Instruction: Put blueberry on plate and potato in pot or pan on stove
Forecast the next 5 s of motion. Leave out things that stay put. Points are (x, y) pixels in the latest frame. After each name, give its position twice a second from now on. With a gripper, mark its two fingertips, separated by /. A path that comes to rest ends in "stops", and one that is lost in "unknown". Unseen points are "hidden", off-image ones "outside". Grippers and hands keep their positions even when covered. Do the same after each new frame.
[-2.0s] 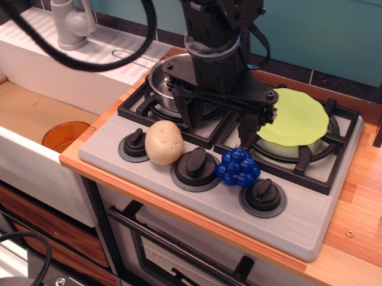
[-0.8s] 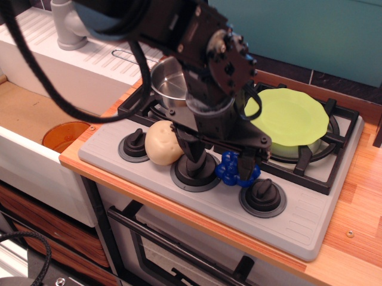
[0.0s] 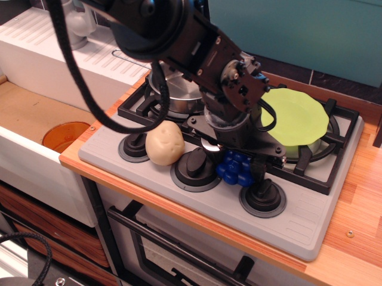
blue toy berry cluster: (236, 167) (231, 165) (238, 137) (258, 114) (278, 91) (269, 93) (268, 103) stops
black robot gripper: (215, 163)/(258, 181) (210, 160)/(253, 179) (217, 134)/(262, 151) (237, 111)/(280, 126) (258, 89)/(298, 102) (251, 69)/(295, 83) (252, 40)/(306, 57) (197, 22)/(245, 38) (204, 24)/(248, 39) (164, 23)/(210, 43) (155, 50)/(199, 69)

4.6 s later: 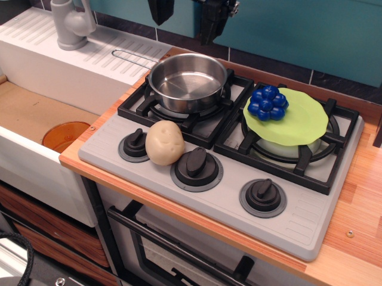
beige toy potato: (164, 143) (164, 143) (164, 143) (164, 143) (164, 143) (165, 142) (165, 141) (161, 146) (157, 139) (155, 96) (158, 25)
black robot gripper: (160, 24)/(205, 45) (154, 56)/(198, 76) (148, 88)/(190, 106) (143, 114)/(184, 133) (143, 120)/(183, 140) (144, 126)/(185, 144) (146, 131)/(187, 148) (145, 133)/(185, 150) (142, 128)/(183, 145) (144, 91)/(184, 109) (149, 23)/(186, 40)

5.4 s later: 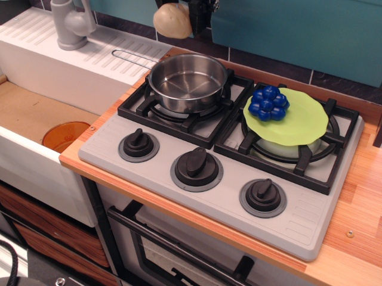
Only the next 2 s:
beige toy potato: (173, 21) (182, 58) (170, 80) (176, 72) (177, 70)
black robot gripper: (164, 19)/(197, 34) (176, 52)/(210, 67) (183, 54)/(222, 71) (181, 43)/(223, 59) (228, 49)/(279, 64)

